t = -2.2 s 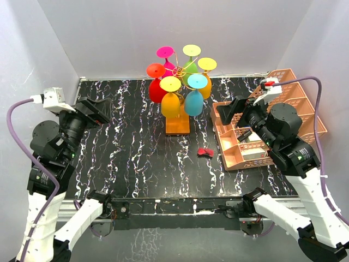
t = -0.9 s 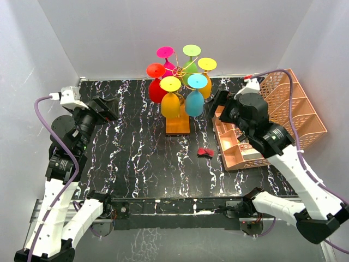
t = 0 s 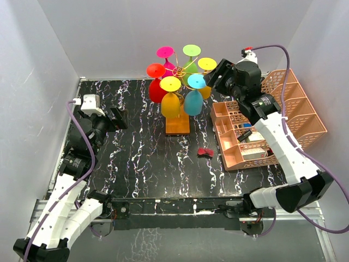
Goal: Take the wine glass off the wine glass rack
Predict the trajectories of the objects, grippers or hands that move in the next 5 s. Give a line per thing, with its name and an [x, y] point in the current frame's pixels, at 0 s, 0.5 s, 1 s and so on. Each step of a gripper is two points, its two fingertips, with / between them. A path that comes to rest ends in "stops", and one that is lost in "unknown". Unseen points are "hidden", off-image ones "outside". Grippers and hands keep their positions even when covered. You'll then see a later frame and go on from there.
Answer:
blue wine glass: [195, 97] [196, 96] [198, 95] [200, 95] [201, 95] [197, 97] [193, 96] [192, 94] [196, 92] [211, 94] [210, 112]
robot's left gripper: [105, 110]/[126, 109] [107, 111]/[128, 111] [107, 112]/[128, 111] [108, 112]/[129, 111] [108, 112]/[129, 111] [108, 112]/[129, 112] [108, 112]/[129, 112] [108, 112]/[129, 112] [108, 112]/[129, 112] [109, 112]/[130, 112] [122, 121]/[139, 116]
robot's right gripper: [205, 77]/[216, 82] [200, 79]/[208, 82] [200, 80]/[204, 82] [201, 78]/[203, 79] [204, 78]/[205, 79] [203, 77]/[204, 78] [198, 80]/[199, 81] [197, 75]/[197, 76] [202, 73]/[202, 74] [216, 75]/[216, 76] [217, 103]/[217, 104]

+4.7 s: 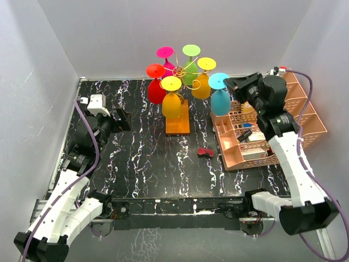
blue wine glass: [220, 96] [201, 125] [195, 130] [188, 134] [188, 136] [185, 138] [171, 142] [141, 151] [114, 140] [101, 119] [89, 117]
robot's left gripper: [111, 113]/[131, 112] [135, 126]/[147, 117] [159, 130]/[157, 121] [175, 139]/[170, 133] [178, 141]/[172, 134] [175, 140]/[173, 138] [171, 145]/[171, 144] [158, 142]/[159, 141] [123, 136]/[124, 136] [107, 113]/[107, 113] [93, 111]/[94, 110]
robot's right gripper: [225, 80]/[225, 81] [211, 109]/[212, 110] [207, 115]/[206, 116] [205, 117]/[204, 118] [208, 120]/[208, 121] [210, 124]/[209, 125] [209, 135]/[208, 142] [221, 124]/[233, 133] [225, 126]/[241, 134] [222, 126]/[237, 133] [216, 127]/[232, 135]

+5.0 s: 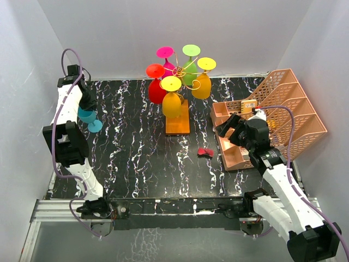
yellow wine glass: [203, 80] [203, 80] [203, 80] [203, 80] [203, 80] [203, 80] [203, 80] [204, 80] [208, 78] stops
robot's left gripper: [94, 111]/[94, 110] [87, 112]/[99, 106] [98, 107]/[111, 100] [120, 129]/[135, 125] stops
robot's right gripper: [217, 127]/[232, 134] [215, 127]/[231, 135] [215, 128]/[231, 134] [209, 120]/[225, 125] [209, 88]/[225, 94] [212, 66]/[228, 74] [209, 59]/[220, 66] [207, 62]/[214, 66] [210, 61]/[213, 62] [210, 58]/[211, 59] [213, 59]/[213, 60]

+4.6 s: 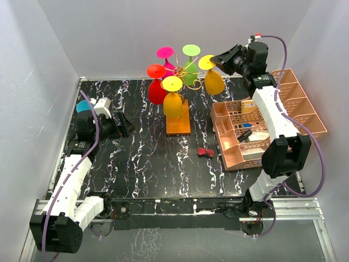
yellow wine glass: [212, 76] [209, 76] [206, 76] [203, 76] [203, 75] [211, 75] [231, 86] [210, 126] [186, 142] [170, 139] [168, 139]
robot's left gripper: [121, 128]/[136, 126] [121, 128]/[136, 126] [121, 128]/[136, 126] [121, 128]/[136, 126] [121, 128]/[136, 126] [121, 128]/[136, 126] [121, 128]/[136, 127] [124, 129]/[138, 127] [141, 145]/[148, 138] [151, 141]/[149, 133] [160, 143]/[154, 139]
robot's right gripper: [212, 58]/[213, 59] [213, 59]/[213, 61] [211, 59]/[211, 60] [206, 57]/[206, 58] [204, 56]/[205, 57] [211, 55]/[212, 56] [242, 67]/[243, 68] [219, 105]/[219, 106] [185, 145]/[185, 145] [184, 127]/[184, 127] [185, 124]/[184, 125]

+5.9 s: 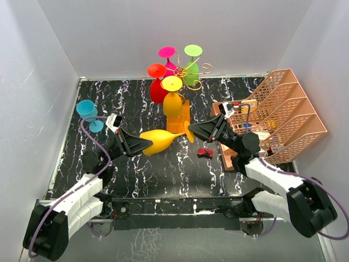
yellow wine glass: [164, 139] [160, 142] [122, 144] [93, 139] [82, 136] [83, 131] stops
robot's left gripper: [154, 141]/[153, 141] [156, 139]/[156, 139] [129, 140]/[130, 140] [94, 132]/[95, 132] [86, 127]/[86, 126] [87, 123]/[87, 123] [86, 125]/[88, 123] [80, 127]/[90, 119] [92, 115]/[108, 103] [127, 128]/[143, 124] [128, 133]/[144, 134]
robot's right gripper: [188, 126]/[186, 127] [194, 129]/[203, 130] [203, 126]/[220, 129] [210, 124]/[227, 124] [209, 125]/[227, 127] [209, 124]/[226, 127] [208, 125]/[224, 128] [207, 125]/[224, 127] [209, 124]/[226, 126] [195, 105]/[207, 110] [179, 94]/[187, 104]

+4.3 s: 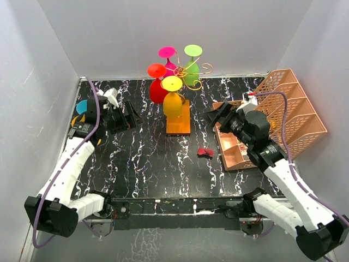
robot's left gripper: [127, 126]/[143, 121] [127, 134]/[143, 134] [130, 132]/[145, 135] stops
robot's right gripper: [202, 113]/[216, 117] [182, 98]/[190, 108] [181, 81]/[187, 91] [180, 79]/[186, 89] [172, 73]/[184, 77] [170, 74]/[184, 70] [168, 81]/[181, 76] [169, 81]/[180, 77] [168, 82]/[179, 78] [170, 80]/[178, 79] [176, 79]/[180, 80]

